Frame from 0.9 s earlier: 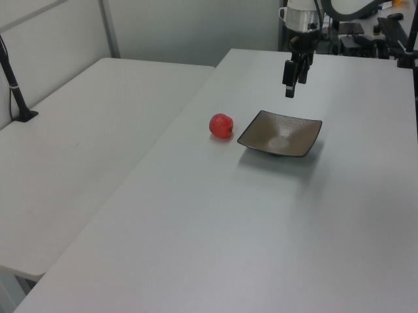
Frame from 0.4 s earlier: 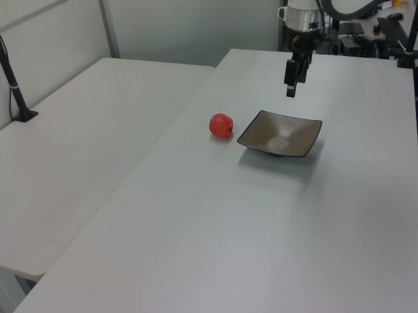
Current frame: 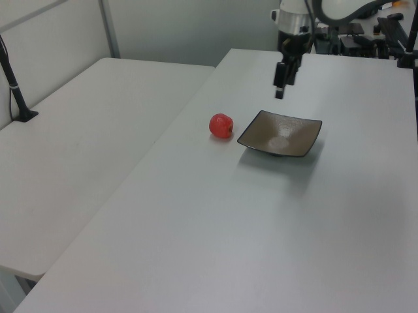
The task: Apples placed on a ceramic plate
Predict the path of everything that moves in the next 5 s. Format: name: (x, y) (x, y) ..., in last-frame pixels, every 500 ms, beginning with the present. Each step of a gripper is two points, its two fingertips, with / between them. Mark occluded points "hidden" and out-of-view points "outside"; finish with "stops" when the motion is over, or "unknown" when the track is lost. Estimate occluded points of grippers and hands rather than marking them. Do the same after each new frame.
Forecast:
red apple: (221, 126) (221, 126) (221, 126) (221, 125) (221, 123) (220, 122) (222, 102) (245, 99) (278, 116) (286, 129) (282, 132)
gripper: (291, 85)/(281, 98) (253, 90)/(241, 102) (236, 99)/(226, 114) (233, 109)/(223, 125) (232, 113)/(222, 130) (227, 115)/(220, 127) (228, 95)/(220, 106) (251, 92)/(244, 103) (278, 107)/(276, 122) (280, 104)/(278, 123) (299, 86)/(294, 102)

